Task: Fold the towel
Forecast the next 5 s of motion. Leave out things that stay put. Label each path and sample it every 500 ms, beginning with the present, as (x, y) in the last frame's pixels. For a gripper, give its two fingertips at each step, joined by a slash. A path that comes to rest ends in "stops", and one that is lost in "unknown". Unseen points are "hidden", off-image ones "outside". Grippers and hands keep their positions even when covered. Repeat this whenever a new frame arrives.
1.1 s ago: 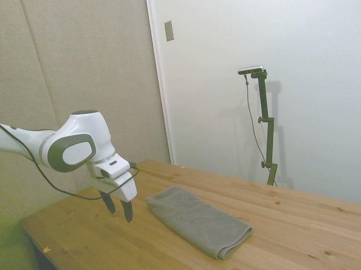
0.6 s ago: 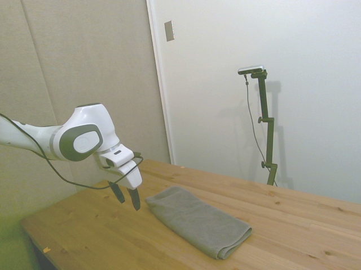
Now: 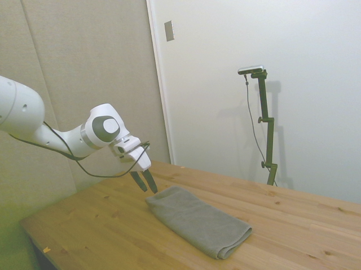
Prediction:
gray towel: (198, 221) (198, 221) (198, 221) (198, 221) (198, 221) (198, 221) (198, 221) (198, 221) (196, 217) (193, 213) (194, 213)
gripper: (156, 192)/(146, 190) (163, 191)/(156, 191) (166, 189)/(160, 188) (165, 191)/(159, 191) (170, 195)/(163, 197) (173, 196)/(165, 198) (173, 198)/(165, 200) (171, 197)/(167, 199) (168, 187)/(167, 187) (169, 181)/(169, 181) (173, 175)/(173, 175)

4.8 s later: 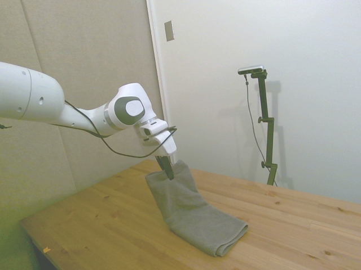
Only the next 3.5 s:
gray towel: (193, 213) (195, 213) (200, 219) (205, 222) (207, 225) (209, 227) stops
gripper: (171, 178)/(171, 178) (177, 175)/(177, 175) (188, 191)/(188, 191) (201, 197)/(201, 197) (211, 201)/(211, 201) (212, 201)/(212, 201) (211, 192)/(202, 185) (169, 200)/(155, 190)

